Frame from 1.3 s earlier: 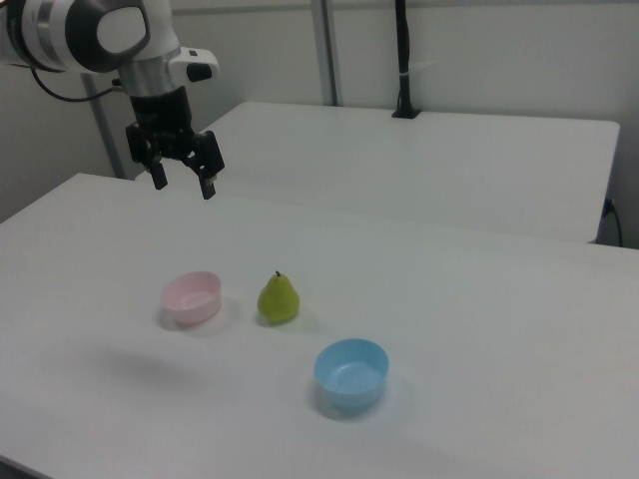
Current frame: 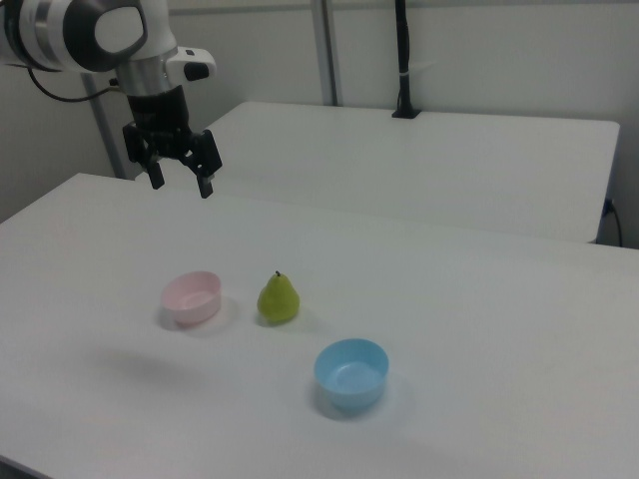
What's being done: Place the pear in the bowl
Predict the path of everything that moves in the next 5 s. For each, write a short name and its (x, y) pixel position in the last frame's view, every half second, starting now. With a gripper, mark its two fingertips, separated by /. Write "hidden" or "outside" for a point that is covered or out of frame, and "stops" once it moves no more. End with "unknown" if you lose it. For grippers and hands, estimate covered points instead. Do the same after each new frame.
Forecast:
green pear: (279, 300) (279, 300) (279, 300) (279, 300) (279, 300) (280, 300) (268, 289) (232, 258) (195, 226) (179, 227) (184, 259)
gripper: (207, 195)/(162, 188) (219, 192)/(169, 192) (265, 211)/(217, 215) (285, 236)/(239, 234) (295, 271)/(252, 266) (301, 292)/(260, 286) (294, 297)/(265, 293) (277, 255)/(246, 252) (224, 212)/(192, 209) (184, 225)/(154, 222) (197, 260)/(168, 257)

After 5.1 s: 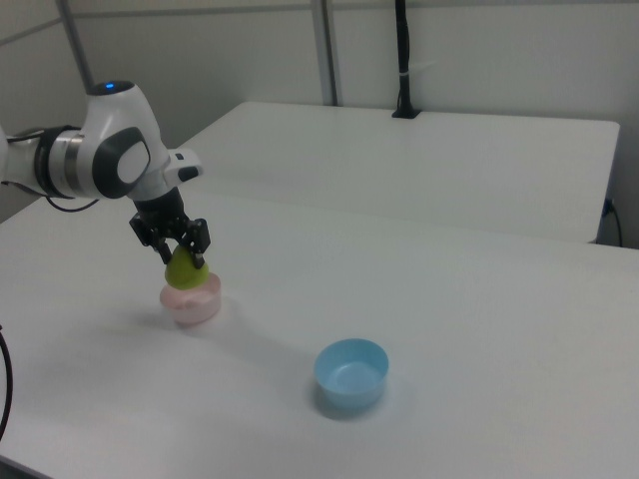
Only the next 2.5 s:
green pear: (186, 268) (185, 286) (187, 288) stops
gripper: (199, 266)/(171, 262) (197, 284)/(169, 281) (205, 277)/(166, 271) (208, 242)/(169, 236) (213, 221)/(173, 214) (236, 210)/(194, 199)

